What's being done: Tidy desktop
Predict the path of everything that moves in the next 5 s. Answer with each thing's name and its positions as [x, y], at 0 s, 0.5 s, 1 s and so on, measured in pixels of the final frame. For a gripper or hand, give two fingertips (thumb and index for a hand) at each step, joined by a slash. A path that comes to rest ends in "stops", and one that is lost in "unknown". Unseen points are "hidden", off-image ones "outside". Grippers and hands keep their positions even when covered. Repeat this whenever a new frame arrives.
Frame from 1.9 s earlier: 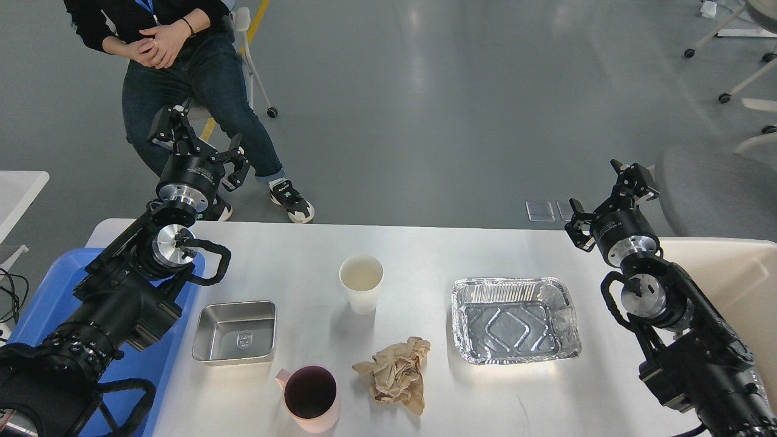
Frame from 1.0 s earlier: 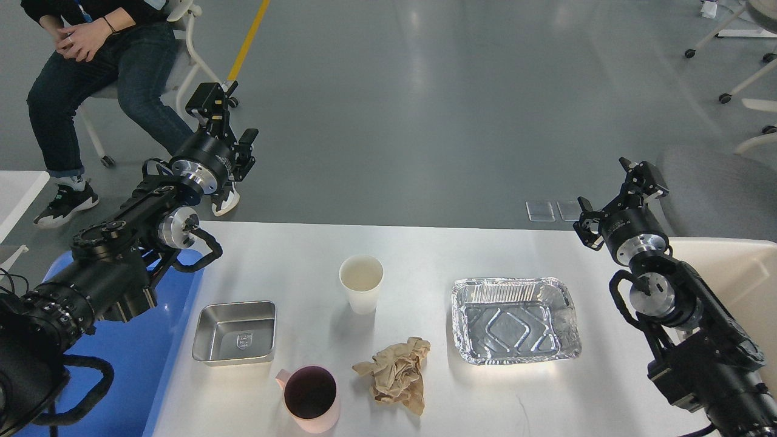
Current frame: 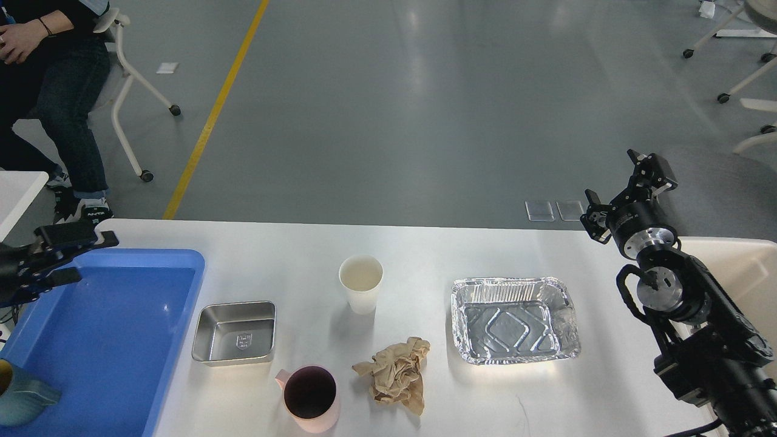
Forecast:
robot's left gripper: [88, 244]/[51, 277] outside outside [92, 210]/[44, 228] [194, 281]/[148, 285] [248, 335]/[205, 333] [270, 369]/[228, 359] [305, 389]/[264, 376] [309, 395]/[271, 382] [296, 391]/[276, 383] [294, 391]/[288, 388]
robot's right gripper: [628, 146]/[590, 182] [628, 131]/[589, 168] [642, 127]/[602, 165] [645, 127]/[605, 165] [657, 124]/[616, 163] [668, 117]/[627, 156] [678, 115]/[636, 155] [692, 114]/[649, 155] stops

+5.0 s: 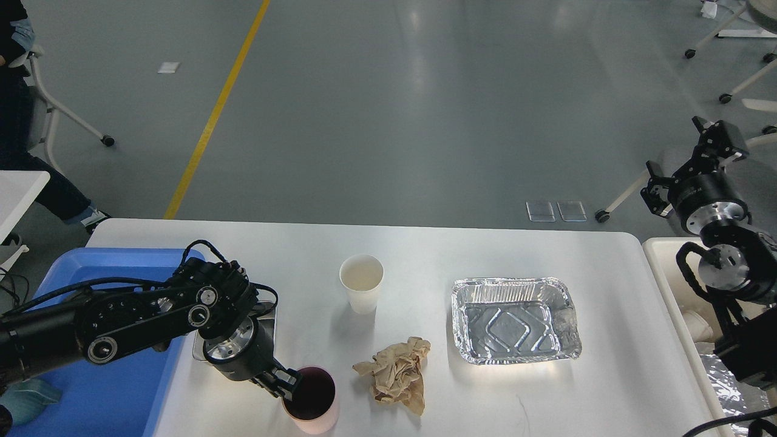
pink mug: [311, 399] [305, 391] [308, 357] [310, 270] [297, 105] [256, 35] [131, 95] [88, 223] [98, 318] [98, 372] [97, 395]
human hand on the right: outside outside outside outside outside [0, 52]/[1, 69] [0, 41]/[2, 57] [0, 31]/[2, 47] stops
robot's left gripper: [294, 392]/[287, 389] [284, 378]/[284, 378] [295, 346]/[295, 346] [295, 248]/[295, 248] [268, 100]/[268, 100] outside [95, 54]/[95, 54] [54, 230]/[54, 230] [62, 329]/[62, 329] [67, 377]/[67, 377] [69, 386]/[69, 386]

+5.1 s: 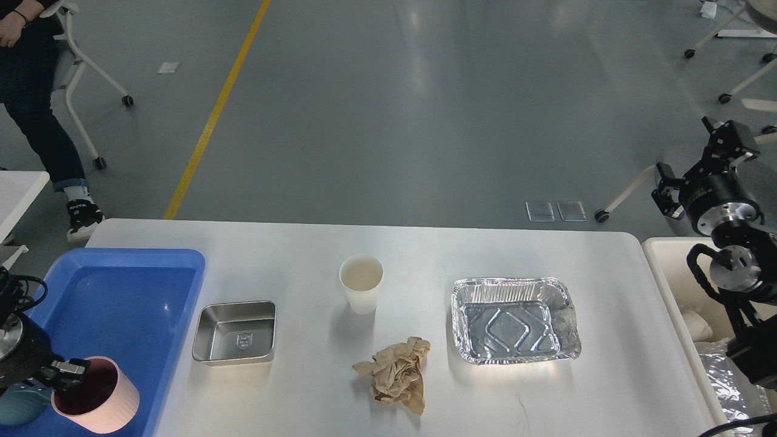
human hand on the right: [0, 29]/[2, 45] [0, 32]/[2, 48] [0, 36]/[2, 53] [0, 44]/[2, 61] [0, 52]/[1, 68] outside outside outside outside outside [0, 30]/[0, 45]
robot's left gripper: [67, 382]/[67, 382] [80, 384]/[80, 384] [90, 384]/[69, 383] [138, 335]/[82, 336] [184, 280]/[135, 289] [198, 188]/[155, 207] [191, 126]/[158, 151] [137, 211]/[91, 226] [44, 215]/outside [81, 202]/[22, 212] [209, 271]/[160, 279]

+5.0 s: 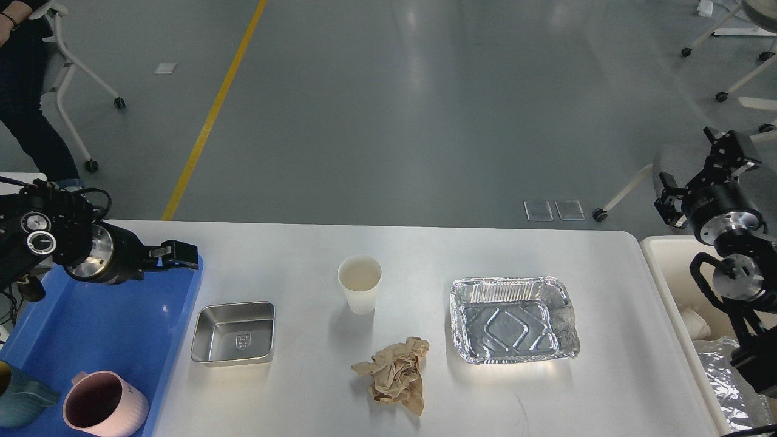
small stainless steel tray: [234, 331] [234, 331] [234, 331] [234, 331] [234, 331] [234, 329] [235, 281] [243, 186] [246, 43] [183, 113] [127, 239]
human hand on the right: [0, 30]/[0, 45] [0, 32]/[1, 47] [0, 34]/[2, 49] [0, 39]/[2, 54] [0, 44]/[2, 60] [0, 58]/[2, 73] [1, 86]/[7, 102] outside [27, 129]/[40, 140] outside [22, 126]/[35, 136]
robot's left gripper: [207, 269]/[157, 278] [219, 303]/[169, 311] [215, 313]/[165, 320] [209, 322]/[164, 332] [208, 336]/[191, 339] [194, 343]/[194, 343] [195, 294]/[195, 294] [201, 187]/[201, 187] [201, 49]/[201, 49] [136, 114]/[136, 114] [72, 255]/[72, 255]
robot's right gripper: [707, 125]/[666, 167] [706, 131]/[665, 172] [703, 132]/[662, 173] [702, 133]/[662, 174] [702, 139]/[662, 179] [702, 142]/[662, 182] [702, 142]/[662, 182] [704, 141]/[665, 181] [704, 139]/[664, 179] [702, 141]/[662, 181] [698, 140]/[658, 180]

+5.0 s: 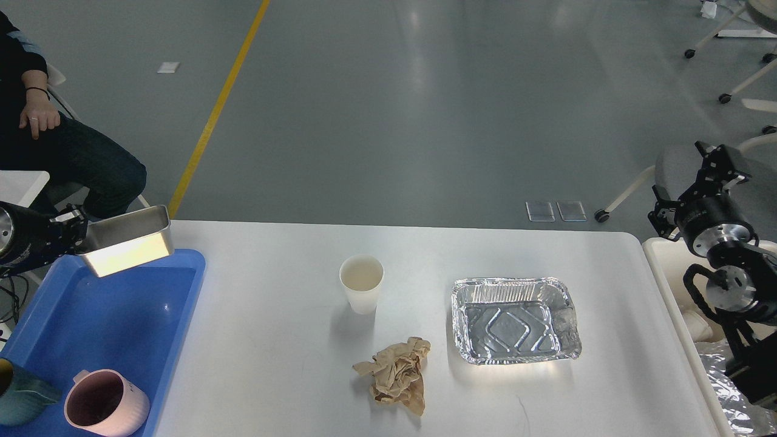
small stainless steel tray: [126, 240] [110, 285] [119, 300] [133, 309] stops
human hand on the right: [22, 126]/[35, 136] [20, 125]/[33, 136] [19, 125]/[33, 136] [19, 125]/[34, 136] [10, 121]/[22, 134] [0, 113]/[7, 128] outside outside outside outside outside
robot's left gripper: [71, 256]/[71, 256] [57, 307]/[57, 307] [89, 306]/[72, 323] [112, 255]/[76, 298] [141, 145]/[116, 190] [113, 89]/[149, 139] [131, 164]/[182, 190] [165, 178]/[214, 200] [170, 178]/[219, 199] [169, 185]/[218, 205] [177, 189]/[225, 209]
robot's right gripper: [698, 140]/[658, 180] [686, 142]/[647, 182] [683, 146]/[644, 185] [681, 143]/[642, 182] [683, 134]/[643, 174] [673, 140]/[636, 180] [667, 150]/[632, 190] [659, 144]/[624, 185] [670, 126]/[630, 165] [655, 186]/[657, 228] [737, 187]/[775, 215]

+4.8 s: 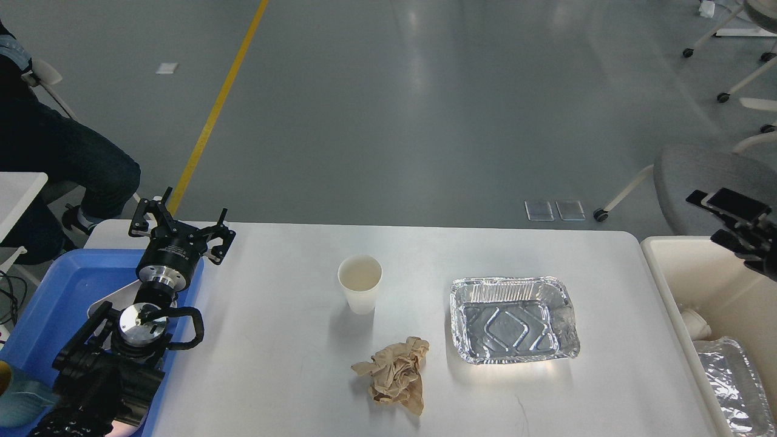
robot's left gripper: [177, 191]/[225, 211] [176, 188]/[224, 209] [171, 189]/[219, 210] [166, 193]/[214, 214] [162, 199]/[210, 220] [162, 203]/[210, 224] [162, 209]/[209, 230] [160, 211]/[207, 232] [150, 211]/[198, 232] stops
robot's right gripper: [696, 191]/[722, 225] outside [766, 194]/outside [637, 274]/[681, 277] [573, 290]/[614, 286] [542, 302]/[582, 300] [542, 300]/[582, 299] [538, 309]/[578, 306] [534, 311]/[574, 308] [535, 313]/[546, 312] [537, 310]/[537, 310]

